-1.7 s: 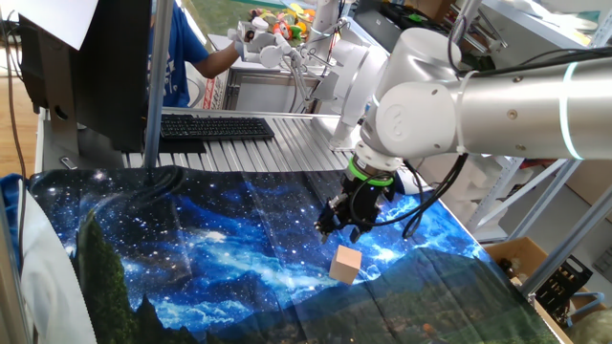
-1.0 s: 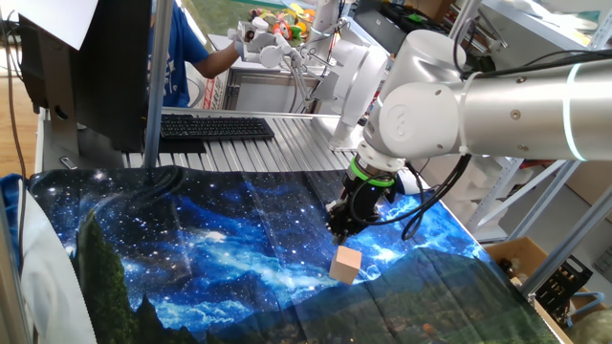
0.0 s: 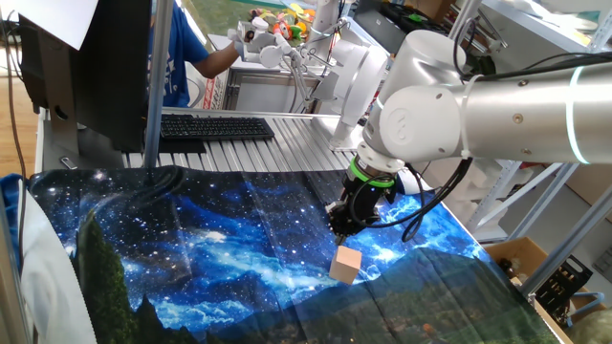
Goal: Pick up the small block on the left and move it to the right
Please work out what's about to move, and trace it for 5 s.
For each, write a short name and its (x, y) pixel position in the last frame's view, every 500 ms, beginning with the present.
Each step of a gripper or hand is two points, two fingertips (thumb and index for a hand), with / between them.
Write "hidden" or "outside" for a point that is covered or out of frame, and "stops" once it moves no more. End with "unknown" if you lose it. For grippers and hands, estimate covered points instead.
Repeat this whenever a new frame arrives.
black two-finger gripper: (337, 244)/(340, 244) (335, 243)/(341, 244) (331, 242)/(346, 244) (329, 242)/(348, 244) (329, 242)/(349, 243) (329, 242)/(349, 243) (334, 232)/(355, 234) (342, 225)/(363, 227) (344, 219)/(369, 223) stops
human hand, gloved on the right: (244, 56)/(240, 35) (244, 56)/(240, 35) (244, 56)/(240, 35) (244, 56)/(240, 35) (245, 55)/(241, 34) (245, 55)/(241, 34) (251, 54)/(246, 32) (257, 53)/(252, 29) stops

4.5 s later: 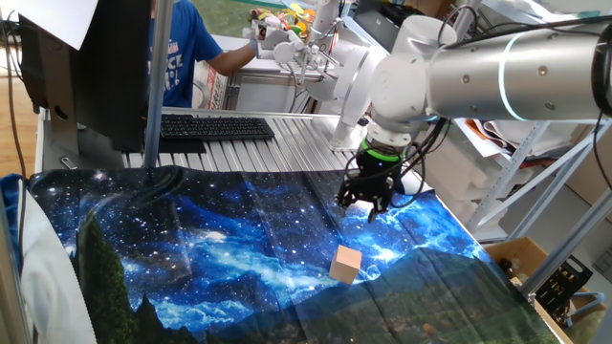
black two-finger gripper: (342, 216)/(370, 222) (342, 218)/(371, 224) (343, 218)/(374, 225) (343, 215)/(376, 223) (345, 215)/(374, 223) (346, 215)/(374, 223) (346, 217)/(377, 226) (346, 219)/(380, 227) (341, 223)/(379, 232) (336, 226)/(377, 236) (332, 231)/(373, 241)
human hand, gloved on the right: (260, 53)/(255, 28) (261, 54)/(256, 29) (262, 54)/(256, 29) (262, 52)/(257, 27) (267, 34)/(261, 11) (270, 28)/(263, 6) (272, 30)/(264, 7) (273, 32)/(265, 9) (270, 36)/(264, 12) (268, 40)/(262, 17) (265, 45)/(259, 21)

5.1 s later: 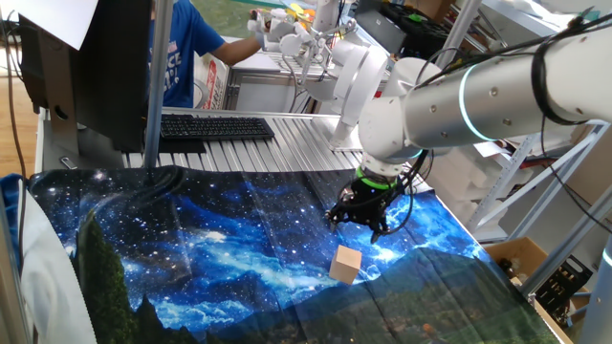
small wooden block: (345, 265) (345, 265) (345, 265) (345, 265) (345, 265) (344, 265) (343, 264) (342, 264) (341, 262) (347, 253) (353, 238)
black two-finger gripper: (332, 231)/(372, 242) (326, 240)/(366, 251) (326, 246)/(364, 257) (326, 249)/(363, 259) (325, 251)/(362, 261) (325, 253)/(361, 263) (326, 254)/(359, 262) (327, 255)/(358, 261) (329, 253)/(357, 259) (334, 245)/(363, 249) (339, 229)/(369, 233)
human hand, gloved on the right: (265, 46)/(259, 22) (261, 50)/(256, 26) (261, 54)/(256, 29) (261, 55)/(256, 31) (260, 57)/(256, 33) (260, 58)/(255, 34) (260, 58)/(257, 35) (261, 58)/(259, 37) (261, 57)/(259, 36) (264, 50)/(260, 28) (266, 37)/(262, 14)

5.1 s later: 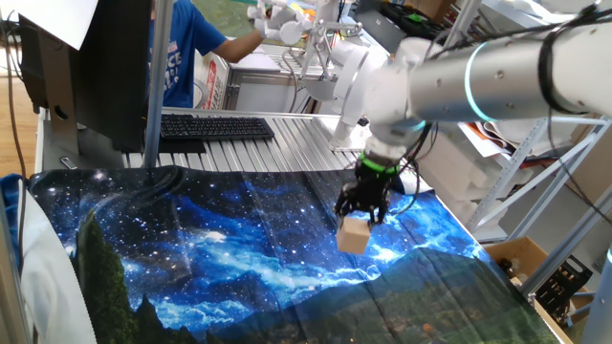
small wooden block: (354, 235) (350, 232) (342, 238) (334, 243) (328, 250) (325, 254) (319, 258) (318, 259) (315, 266) (312, 270) (312, 270)
black two-finger gripper: (339, 226)/(370, 230) (335, 223)/(366, 228) (327, 228)/(359, 233) (318, 233)/(350, 238) (314, 240)/(346, 245) (310, 243)/(343, 249) (304, 248)/(337, 253) (304, 248)/(337, 254) (302, 247)/(336, 255) stops
human hand, gloved on the right: (267, 34)/(262, 11) (263, 31)/(257, 9) (256, 32)/(250, 9) (250, 34)/(242, 11) (245, 36)/(239, 13) (242, 38)/(236, 14) (239, 39)/(233, 15) stops

